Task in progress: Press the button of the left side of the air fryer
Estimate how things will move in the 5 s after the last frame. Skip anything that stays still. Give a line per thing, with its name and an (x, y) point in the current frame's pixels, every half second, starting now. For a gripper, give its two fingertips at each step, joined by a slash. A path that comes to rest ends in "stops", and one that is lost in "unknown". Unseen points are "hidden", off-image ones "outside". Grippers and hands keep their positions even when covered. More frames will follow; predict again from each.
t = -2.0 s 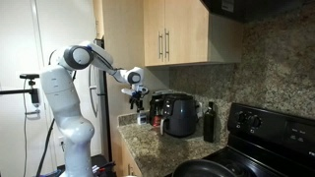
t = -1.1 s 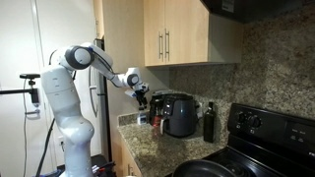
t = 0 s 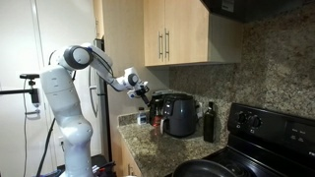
gripper: (149, 106)/(146, 103) (148, 108)/(145, 106) (155, 108)/(153, 105) (152, 109)/(149, 106) (153, 108)/(149, 106) (154, 107)/(148, 106) (155, 106)/(148, 106) (158, 103)/(153, 102) (157, 104)/(153, 103) (155, 105)/(151, 105) (154, 105)/(152, 104)

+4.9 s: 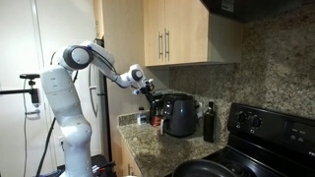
gripper: (155, 105)/(152, 104) (154, 106)/(152, 104) (157, 109)/(153, 108) (160, 108)/(156, 107) (161, 107)/(157, 106) (161, 107)/(157, 106) (161, 106)/(158, 106) (165, 116)/(161, 115) (164, 114)/(161, 112) (164, 112)/(161, 111) (165, 110)/(161, 108)

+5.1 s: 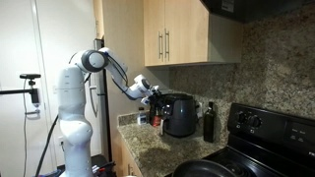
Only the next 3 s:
gripper: (165, 110)/(161, 108) (164, 108)/(160, 107) (164, 108)/(160, 106) (164, 107)/(162, 105) (164, 107)/(163, 106) (158, 102)/(157, 104) (155, 98)/(151, 101)

